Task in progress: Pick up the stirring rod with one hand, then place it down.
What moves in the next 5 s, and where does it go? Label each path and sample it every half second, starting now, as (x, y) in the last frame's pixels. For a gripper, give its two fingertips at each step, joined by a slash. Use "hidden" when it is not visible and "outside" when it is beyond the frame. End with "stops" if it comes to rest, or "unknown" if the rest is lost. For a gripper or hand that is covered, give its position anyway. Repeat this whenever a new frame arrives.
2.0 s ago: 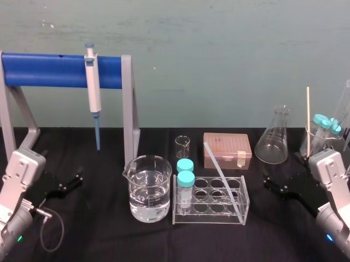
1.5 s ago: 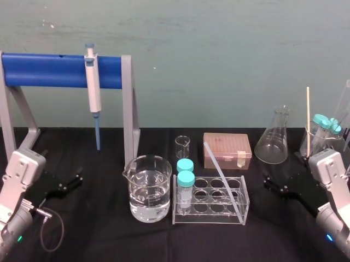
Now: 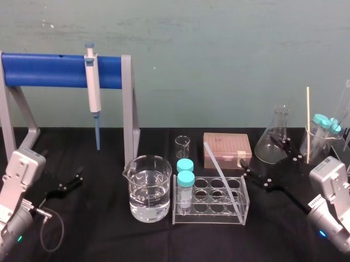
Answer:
white stirring rod: (224, 182) (224, 182) (224, 182) (224, 182) (224, 182) (224, 182) (224, 182) (224, 182) (224, 182) (225, 176) (229, 158)
robot's right gripper: (242, 158)/(271, 136) (215, 160)/(240, 134) (207, 153)/(230, 130) (201, 153)/(221, 134) (197, 160)/(215, 143) (195, 164)/(213, 147) (195, 164)/(212, 147) (199, 160)/(208, 151) (205, 157)/(207, 155) (206, 151)/(208, 149) (212, 131)/(214, 129)

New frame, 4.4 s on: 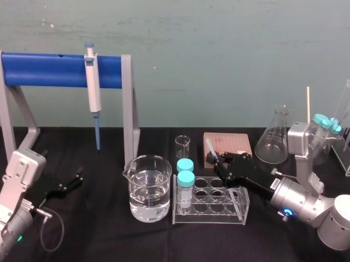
white stirring rod: (225, 180) (227, 159) (237, 154) (248, 150) (258, 145) stops
robot's right gripper: (206, 155)/(207, 154) (210, 135)/(212, 133) (225, 116)/(228, 113) (248, 113)/(250, 111) (252, 117)/(254, 115) stops

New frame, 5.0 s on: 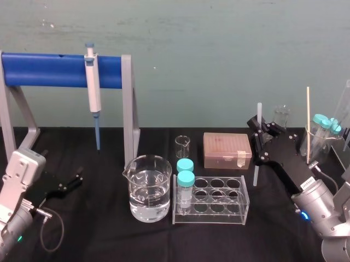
white stirring rod: (258, 144) (257, 145) (254, 146) (247, 152) (240, 157) (236, 161) (234, 164) (231, 172) (229, 176) (228, 177) (226, 180)
robot's right gripper: (251, 117)/(253, 115) (251, 117)/(253, 115) (247, 118)/(250, 116) (234, 124)/(237, 122) (230, 130)/(232, 128) (229, 132)/(231, 130) (225, 137)/(227, 135) (220, 147)/(222, 145) (219, 148)/(221, 147) (216, 149)/(221, 144) (210, 152)/(225, 140)

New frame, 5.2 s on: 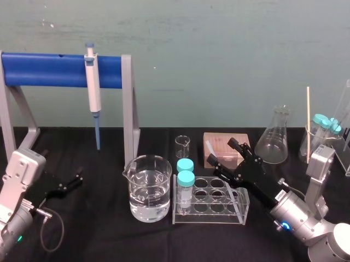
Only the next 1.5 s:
robot's right gripper: (208, 153)/(227, 139) (212, 145)/(236, 129) (254, 137)/(282, 133) (263, 152)/(292, 151)

